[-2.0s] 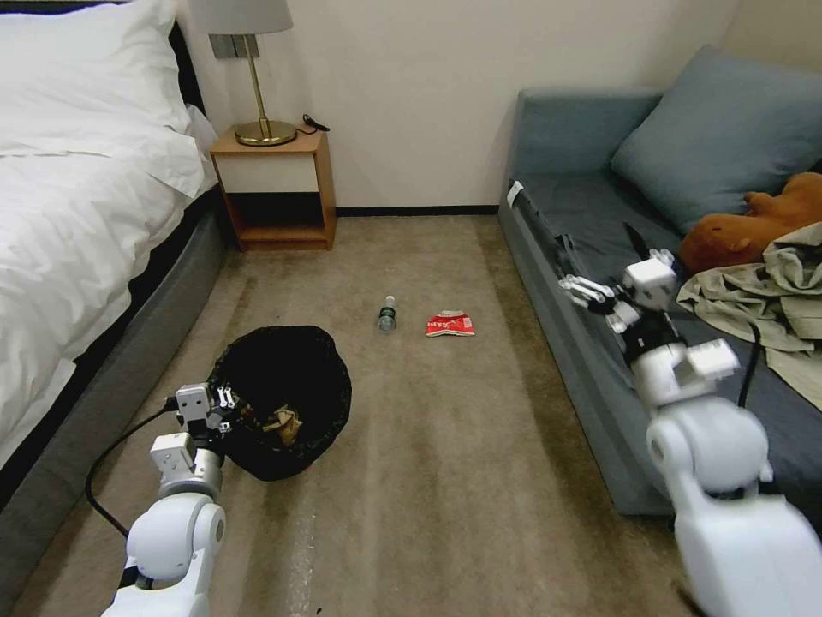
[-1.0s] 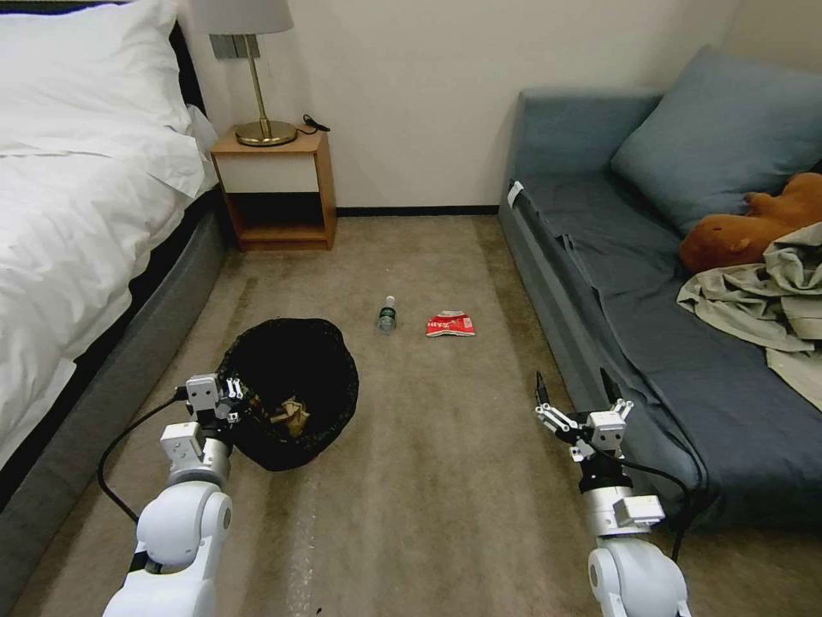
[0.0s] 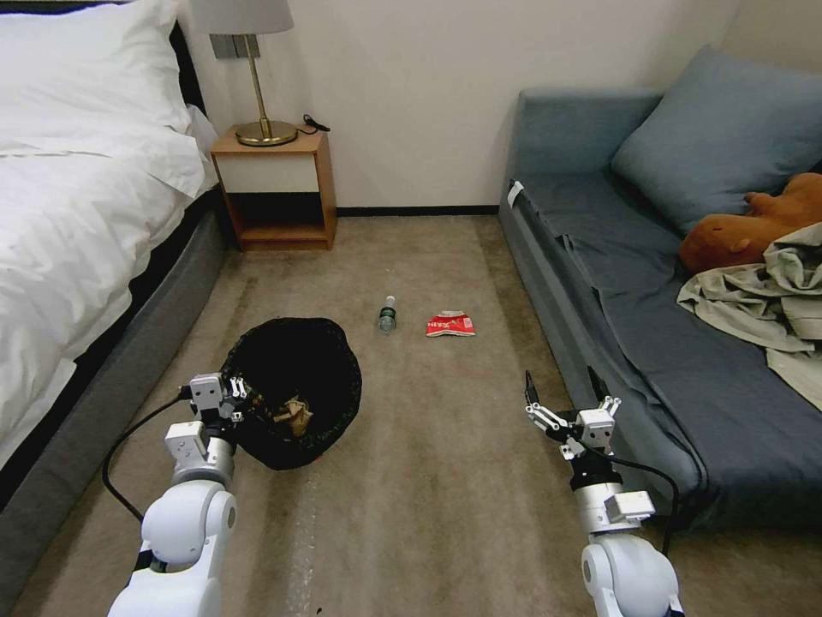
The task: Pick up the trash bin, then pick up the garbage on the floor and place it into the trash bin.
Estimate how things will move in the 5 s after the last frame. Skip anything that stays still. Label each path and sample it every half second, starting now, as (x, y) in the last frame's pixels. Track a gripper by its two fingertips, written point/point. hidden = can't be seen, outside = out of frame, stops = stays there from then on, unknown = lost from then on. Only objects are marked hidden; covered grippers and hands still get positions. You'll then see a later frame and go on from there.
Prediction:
red and white paper wrapper: (450, 325) (450, 326) (450, 328) (451, 334) (451, 339) (452, 347) (453, 356) (453, 367) (455, 380) (457, 393) (459, 410)
plastic bottle with green label: (388, 315) (387, 316) (387, 319) (386, 324) (385, 329) (385, 336) (384, 345) (383, 355) (381, 368) (380, 380) (380, 396)
robot's right gripper: (589, 371)/(529, 377) (585, 371)/(525, 377) (582, 371)/(523, 377) (580, 370)/(521, 377) (579, 370)/(520, 377) (577, 369)/(518, 377) (575, 368)/(516, 376) stops

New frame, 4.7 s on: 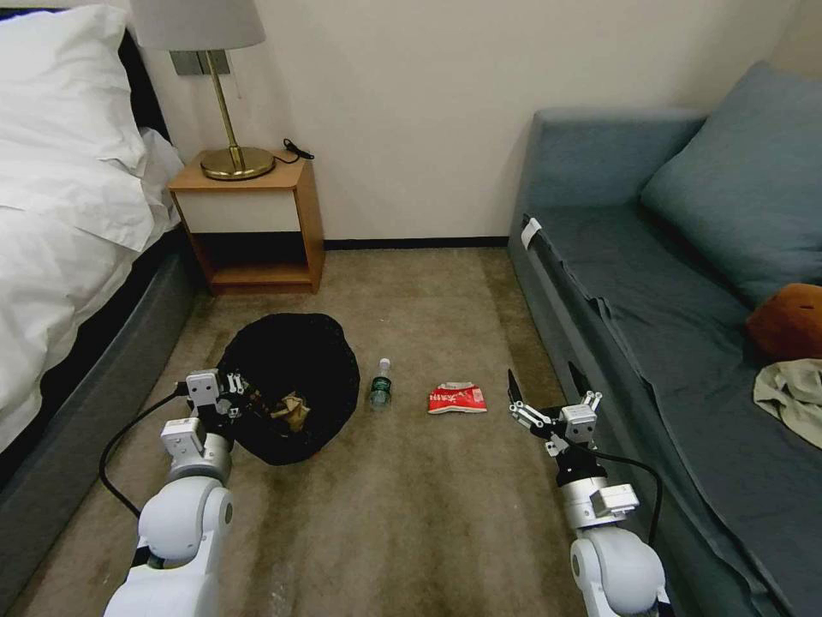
trash bin with black liner: (288, 388) (287, 388) (286, 388) (287, 388) (287, 387) (289, 387) (290, 387) (293, 391) (296, 396) (300, 401) (299, 407)
red and white paper wrapper: (457, 398) (460, 418) (463, 439) (467, 465) (471, 492) (473, 510) (475, 523) stops
plastic bottle with green label: (380, 386) (380, 403) (380, 423) (380, 448) (379, 473) (378, 491) (377, 503) stops
robot's left gripper: (229, 360)/(233, 360) (229, 359)/(232, 358) (230, 359)/(233, 359) (230, 358)/(234, 358) (231, 359)/(234, 358) (230, 360)/(233, 359) (231, 359)/(234, 359) (236, 364)/(239, 363) (235, 375)/(238, 375) (245, 375)/(248, 375) (245, 379)/(248, 378)
robot's right gripper: (570, 367)/(512, 376) (569, 368)/(511, 377) (569, 366)/(511, 375) (568, 364)/(510, 373) (566, 364)/(509, 373) (565, 365)/(508, 374) (565, 367)/(508, 378) (513, 367)/(477, 399) (479, 428)/(468, 477) (478, 466)/(477, 520) (478, 486)/(482, 541)

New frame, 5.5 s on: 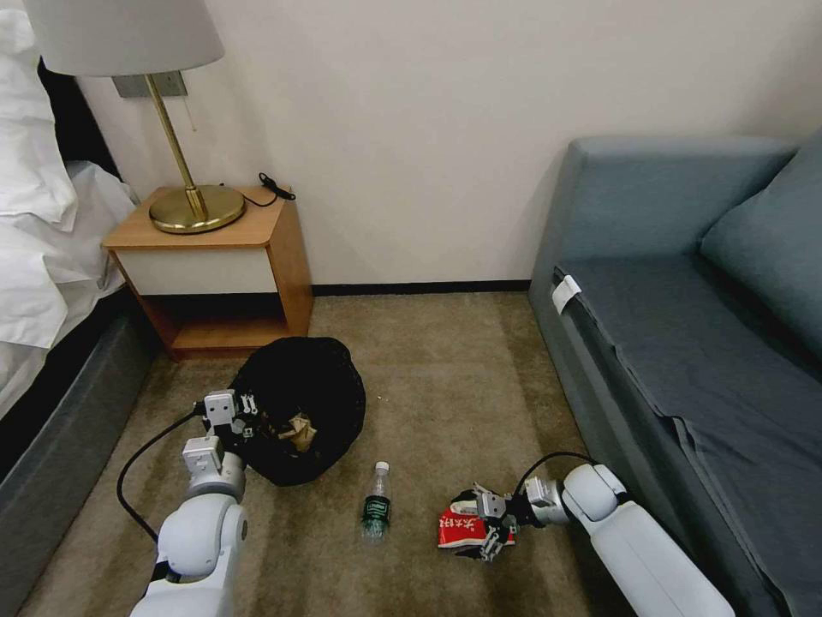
red and white paper wrapper: (475, 526) (475, 526) (475, 528) (474, 530) (474, 528) (475, 522) (476, 487) (456, 413) (403, 378) (354, 387) (320, 390)
robot's right gripper: (457, 501)/(461, 553) (466, 500)/(469, 550) (466, 500)/(469, 549) (465, 505)/(467, 538) (466, 525)/(467, 532) (465, 520)/(465, 520) (471, 493)/(471, 493) (476, 416)/(476, 416) (390, 374)/(390, 375) (336, 388)/(336, 388) (319, 375)/(319, 375)

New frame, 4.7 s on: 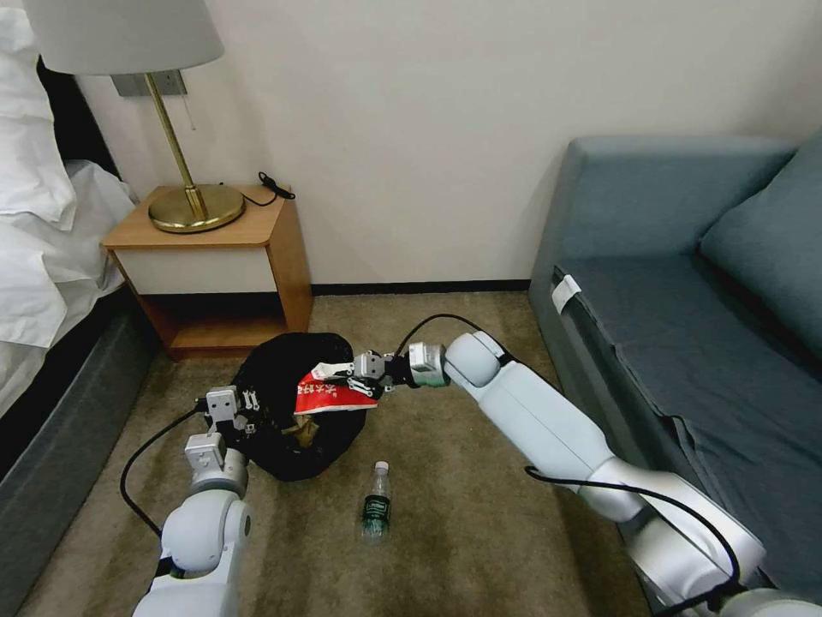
red and white paper wrapper: (334, 391) (311, 389) (296, 395) (285, 395) (283, 395) (284, 397) (285, 399) (287, 401) (284, 403) stops
robot's left gripper: (244, 378)/(247, 377) (244, 379)/(247, 379) (239, 379)/(242, 378) (240, 379)/(243, 379) (236, 378)/(240, 378) (239, 381)/(242, 381) (238, 384)/(241, 384) (240, 387)/(244, 386) (235, 390)/(238, 390) stops
robot's right gripper: (331, 382)/(331, 382) (308, 378)/(308, 378) (300, 379)/(300, 396) (301, 331)/(297, 378) (420, 315)/(393, 352) (432, 389)/(396, 411) (434, 436)/(396, 457) (428, 465)/(386, 485) (407, 471)/(365, 491) (407, 484)/(367, 506) (404, 480)/(365, 502)

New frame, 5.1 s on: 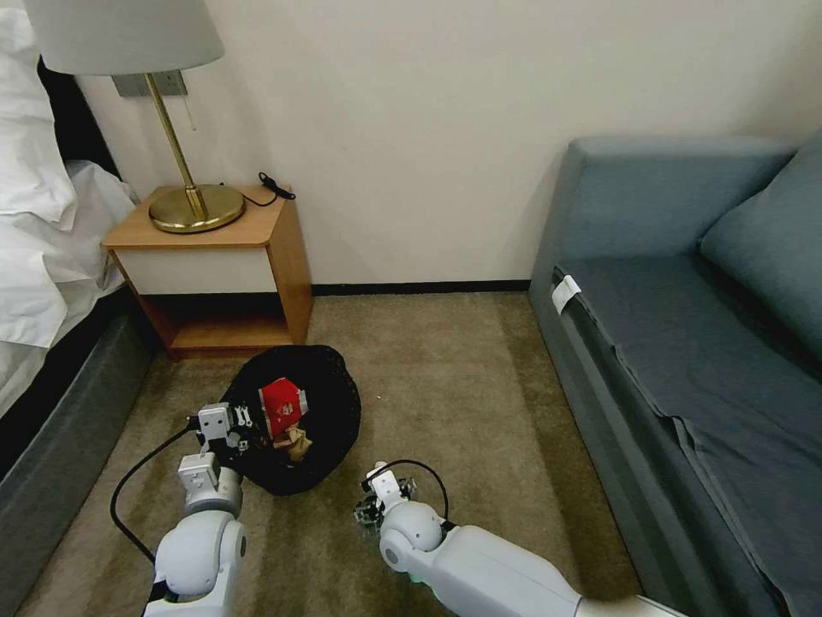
red and white paper wrapper: (283, 406) (281, 406) (280, 406) (277, 405) (277, 403) (278, 401) (280, 400) (282, 400) (285, 399) (288, 398) (296, 394)
plastic bottle with green label: (376, 505) (376, 505) (378, 501) (406, 469) (404, 420) (385, 377) (347, 388) (309, 398) (286, 409) (272, 421) (274, 420)
robot's right gripper: (402, 482)/(363, 504) (395, 492)/(357, 515) (387, 493)/(370, 504) (400, 482)/(393, 486) (451, 404)/(444, 409) (386, 371)/(382, 380) (325, 396)/(325, 406) (299, 396)/(299, 408) (304, 377)/(304, 417) (315, 363)/(308, 416) (408, 309)/(391, 359)

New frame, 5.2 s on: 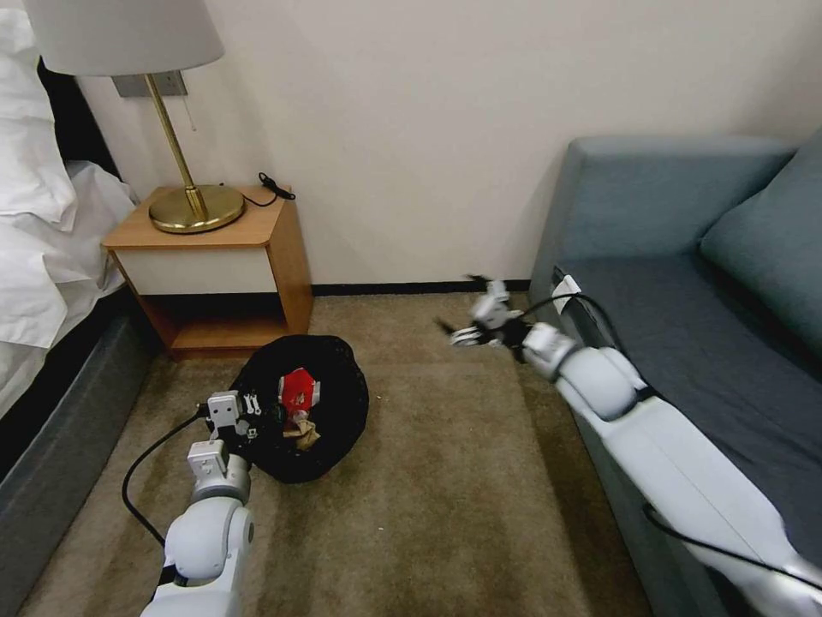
trash bin with black liner: (298, 409) (306, 404) (321, 410) (336, 417) (351, 424) stops
red and white paper wrapper: (299, 392) (304, 387) (324, 396) (343, 406) (362, 415) stops
plastic bottle with green label: (277, 418) (283, 413) (297, 422) (312, 431) (326, 440) stops
robot's left gripper: (245, 380)/(248, 380) (253, 375)/(256, 375) (266, 378)/(269, 378) (284, 399)/(286, 398) (296, 407)/(298, 406) (295, 412)/(297, 411) (287, 410)/(304, 401) (263, 387)/(306, 376) (254, 339)/(310, 347) stops
robot's right gripper: (477, 275)/(443, 317) (575, 300)/(518, 309) (577, 325)/(520, 325) (570, 330)/(514, 331) (571, 337)/(515, 340) (570, 339)/(514, 342) (569, 336)/(513, 340) (567, 336)/(511, 339) (566, 341)/(510, 346) (568, 351)/(510, 358) (574, 356)/(514, 363)

